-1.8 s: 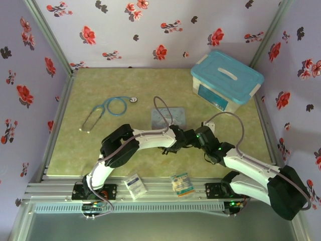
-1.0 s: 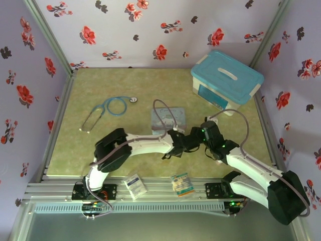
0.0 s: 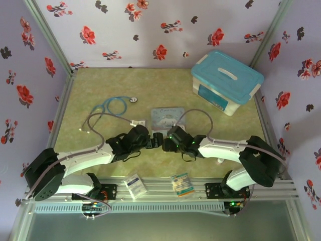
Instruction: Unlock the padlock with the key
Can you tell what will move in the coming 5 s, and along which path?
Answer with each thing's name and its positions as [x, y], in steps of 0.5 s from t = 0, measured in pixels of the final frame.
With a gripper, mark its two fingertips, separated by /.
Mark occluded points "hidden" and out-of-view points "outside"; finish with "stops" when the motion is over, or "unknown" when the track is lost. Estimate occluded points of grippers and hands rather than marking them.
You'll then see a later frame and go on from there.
brass padlock: hidden hidden hidden hidden hidden [166, 142] [167, 141] [169, 140] [171, 138] stops
small metal key: hidden hidden hidden hidden hidden [162, 149] [163, 148] [164, 146] [166, 143] stops
robot's left gripper: [145, 138]/[161, 136] [143, 139]/[158, 138] [141, 140]/[156, 138] [140, 140]/[156, 137] [140, 131]/[157, 129] [138, 121]/[155, 121] [142, 120]/[156, 120] [143, 120]/[156, 120] [144, 120]/[156, 120] [141, 121]/[154, 119] [151, 117]/[159, 115]
robot's right gripper: [166, 144]/[178, 144] [163, 144]/[172, 144] [165, 145]/[171, 145] [164, 144]/[168, 144] [165, 143]/[167, 144] [166, 143]/[167, 144] [168, 143]/[169, 143] [168, 141]/[169, 141] [171, 138]/[171, 139] stops

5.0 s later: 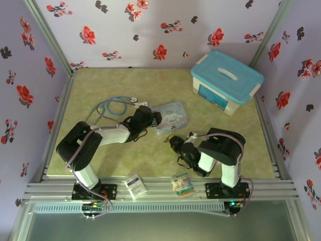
brass padlock: [172, 137] [175, 134] [181, 132] [185, 135] [182, 140] [187, 144] [192, 148] stops
small metal key: [166, 141] [169, 137] [176, 135] [180, 139] [179, 145] [185, 149] [192, 154] [193, 154] stops
robot's left gripper: [151, 117]/[159, 115] [154, 115]/[158, 114] [154, 114]/[158, 113] [152, 110]/[156, 109] [146, 108]/[153, 107] [143, 107]/[150, 107] [139, 113]/[150, 111] [130, 105]/[146, 102] [90, 120]/[109, 116] [81, 122]/[99, 118] [87, 115]/[104, 113]
robot's right gripper: [171, 137]/[172, 137] [175, 133]/[175, 133] [180, 131]/[181, 131] [183, 133]/[184, 134] [184, 142]/[184, 143] [191, 149]/[192, 149] [192, 148]/[196, 149] [193, 141]/[200, 143] [214, 112]/[232, 117] [222, 116]/[239, 122] [219, 110]/[235, 115]

